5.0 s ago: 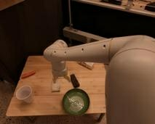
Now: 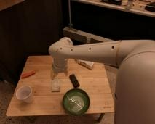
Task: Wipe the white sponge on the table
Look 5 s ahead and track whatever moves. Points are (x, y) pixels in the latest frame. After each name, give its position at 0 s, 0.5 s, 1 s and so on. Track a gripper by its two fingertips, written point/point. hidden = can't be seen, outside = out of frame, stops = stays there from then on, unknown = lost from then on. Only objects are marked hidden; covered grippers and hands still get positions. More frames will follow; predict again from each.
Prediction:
robot's right gripper: (51, 78)/(65, 73) (51, 79)/(65, 74) (51, 79)/(64, 74) (50, 79)/(63, 73) (50, 80)/(63, 73) (48, 79)/(61, 73) (46, 80)/(59, 74) (47, 81)/(59, 75) (48, 83)/(60, 77) (48, 84)/(58, 79) (46, 85)/(60, 79)

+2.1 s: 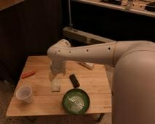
robot's right gripper: (50, 80)/(63, 73) (47, 79)/(60, 73) (47, 80)/(59, 74) (48, 82)/(59, 75) (48, 83)/(59, 78) (47, 84)/(59, 79) (46, 85)/(60, 79) (46, 86)/(59, 79) (46, 87)/(59, 80) (49, 85)/(57, 81) (51, 82)/(52, 81)

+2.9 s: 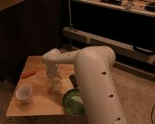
white sponge: (56, 86) (55, 85) (55, 85) (55, 85) (54, 84) (54, 84) (53, 84) (53, 83) (52, 83) (53, 83) (53, 82)
robot's right gripper: (46, 85)/(60, 79) (46, 85)/(59, 79) (46, 86)/(59, 80) (48, 86)/(58, 81) (51, 83)/(53, 82) (49, 80)/(50, 80) (50, 78)/(51, 78) (50, 77)/(51, 76) (50, 77)/(51, 77) (51, 76)/(52, 76) (51, 76)/(52, 75)

